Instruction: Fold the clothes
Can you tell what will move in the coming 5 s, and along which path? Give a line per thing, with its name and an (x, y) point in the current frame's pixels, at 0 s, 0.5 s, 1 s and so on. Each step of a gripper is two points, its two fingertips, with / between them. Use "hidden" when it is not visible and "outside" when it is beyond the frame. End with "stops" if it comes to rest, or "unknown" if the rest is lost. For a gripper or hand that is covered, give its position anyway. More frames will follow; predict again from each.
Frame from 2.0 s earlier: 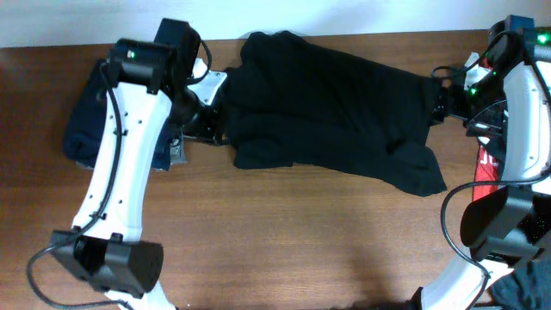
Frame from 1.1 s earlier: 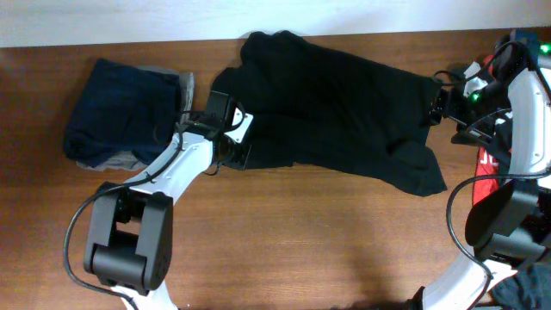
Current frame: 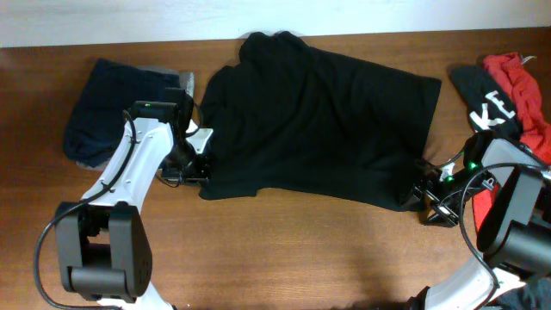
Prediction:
black T-shirt: (315, 126) (315, 126) (316, 126) (317, 129) (318, 140) (321, 133) stops
robot's left gripper: (205, 185)/(205, 185) (208, 187)/(208, 187) (208, 187)/(208, 187) (209, 190)/(209, 190) (207, 205)/(207, 205) (214, 141)/(214, 141) (206, 138)/(235, 142) (220, 66)/(255, 80) (234, 92)/(267, 106) (211, 142)/(241, 150) (214, 160)/(243, 166)
robot's right gripper: (402, 204)/(422, 221) (403, 198)/(425, 218) (402, 201)/(410, 209) (437, 195)/(437, 195) (461, 191)/(461, 191) (447, 146)/(447, 146) (438, 130)/(454, 148) (434, 81)/(456, 95) (419, 103)/(439, 115) (437, 114)/(452, 132) (412, 158)/(416, 161)

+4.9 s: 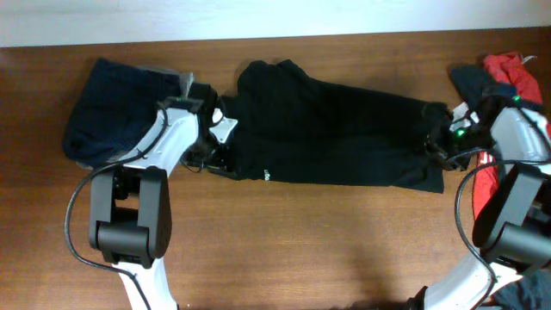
black T-shirt: (320, 134) (324, 134) (324, 172) (323, 180) (323, 180) (324, 183) (325, 186) stops
robot's left gripper: (212, 164)/(241, 170) (224, 169)/(225, 170) (214, 223)/(217, 223) (203, 138)/(235, 143) (262, 104)/(282, 114) (274, 108)/(279, 110) (266, 147)/(279, 153) (267, 142)/(287, 155) (279, 155)/(279, 155) (295, 144)/(295, 144) (267, 134)/(292, 151)
robot's right gripper: (413, 152)/(422, 160) (411, 177)/(411, 177) (442, 222)/(444, 224) (441, 168)/(458, 186) (410, 165)/(429, 178) (414, 170)/(433, 182) (414, 171)/(433, 183) (414, 171)/(433, 183) (416, 164)/(435, 175) stops

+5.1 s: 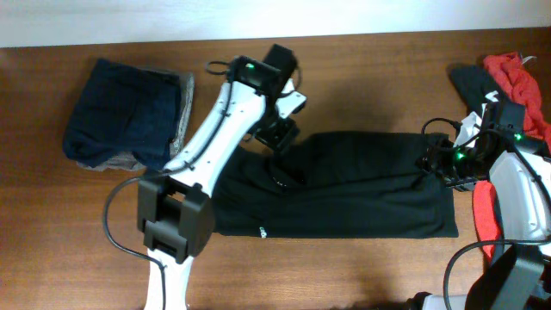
black T-shirt: (327, 188) (327, 188) (327, 188) (326, 187) (325, 186) (324, 185) (324, 184) (324, 184) (323, 187) (320, 192) (317, 198)
robot's left gripper: (261, 134)/(285, 149) (270, 156)/(285, 166) (277, 168)/(277, 168) (275, 141)/(275, 141) (270, 133)/(270, 133) (260, 127)/(260, 127) (244, 118)/(244, 118) (245, 116)/(245, 116) (243, 116)/(243, 116) (217, 111)/(217, 111) (222, 177)/(222, 177)
robot's right gripper: (416, 162)/(436, 174) (416, 163)/(436, 174) (416, 163)/(436, 174) (416, 163)/(436, 174) (416, 158)/(438, 171) (428, 138)/(448, 150) (438, 123)/(459, 135) (432, 129)/(442, 135) (438, 140)/(438, 140) (443, 154)/(443, 154) (461, 176)/(461, 176)

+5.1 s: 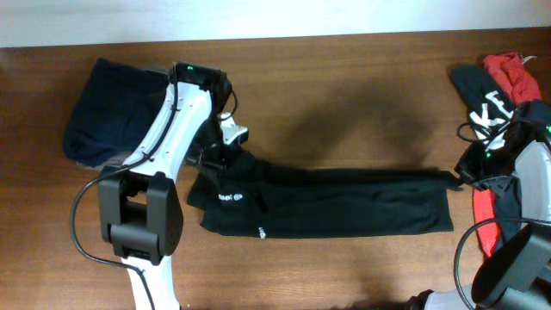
black T-shirt: (317, 199) (317, 199) (317, 199) (315, 199) (313, 199) (308, 198) (303, 196) stops
robot's left gripper: (221, 184)/(221, 184) (211, 185)/(231, 192) (182, 149)/(221, 157) (138, 136)/(187, 143) (138, 134)/(187, 141) (138, 134)/(187, 141) (139, 134)/(187, 141) (139, 134)/(187, 141) (137, 148)/(185, 151) (172, 183)/(210, 179) (205, 194)/(235, 191)
robot's right gripper: (463, 179)/(463, 179) (460, 180)/(476, 191) (444, 181)/(468, 199) (430, 199)/(444, 210) (436, 203)/(437, 204) (444, 171)/(445, 171) (358, 186)/(359, 186) (320, 191)/(334, 190) (351, 181)/(351, 181) (312, 203)/(317, 202) (319, 192)/(331, 184)

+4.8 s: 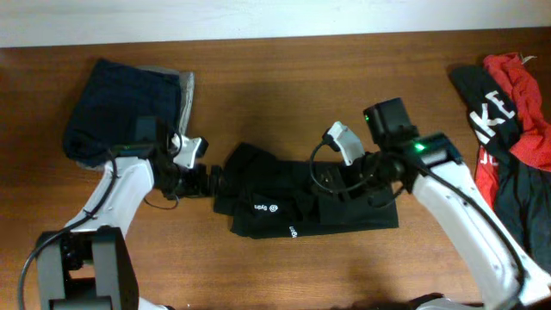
black T-shirt: (300, 195) (304, 195) (306, 195) (287, 194) (270, 189) (269, 186) (272, 187) (272, 188) (275, 187) (275, 188) (277, 181)
robot's left gripper: (199, 189)/(230, 187) (232, 188)/(260, 189) (251, 192)/(263, 191) (242, 188)/(244, 187) (221, 148)/(223, 148) (283, 178)/(312, 195) (229, 128)/(271, 140) (213, 144)/(242, 146) (236, 176)/(242, 176) (253, 194)/(253, 194) (260, 150)/(260, 150)
robot's right gripper: (315, 190)/(327, 183) (321, 194)/(333, 186) (327, 197)/(338, 190) (333, 200)/(345, 193) (344, 195)/(353, 191) (403, 175)/(415, 179) (351, 171)/(359, 170) (292, 197)/(294, 197) (322, 173)/(322, 173) (287, 169)/(287, 169) (292, 193)/(292, 193)

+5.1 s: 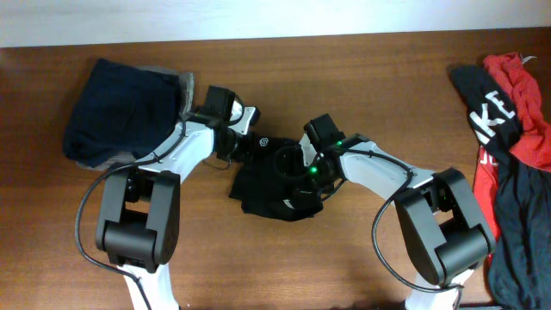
black T-shirt: (277, 179) (281, 179) (285, 179) (293, 181) (254, 151) (165, 39) (126, 102) (119, 108) stops
robot's left gripper: (257, 151)/(262, 152) (219, 156)/(251, 152) (239, 175)/(265, 174) (279, 180)/(287, 180) (246, 143)/(249, 143) (143, 32)/(147, 30) (115, 102)/(116, 97) (110, 146)/(115, 108) (98, 160)/(138, 141) (78, 229)/(152, 244) (106, 242)/(173, 263)
robot's right gripper: (292, 194)/(292, 194) (301, 174)/(301, 174) (309, 181)/(309, 181) (310, 182)/(310, 182) (342, 172)/(342, 172) (354, 168)/(355, 168) (354, 169)/(355, 169) (355, 170)/(355, 170) (357, 149)/(372, 144) (369, 173)/(414, 146) (374, 201)/(420, 169)

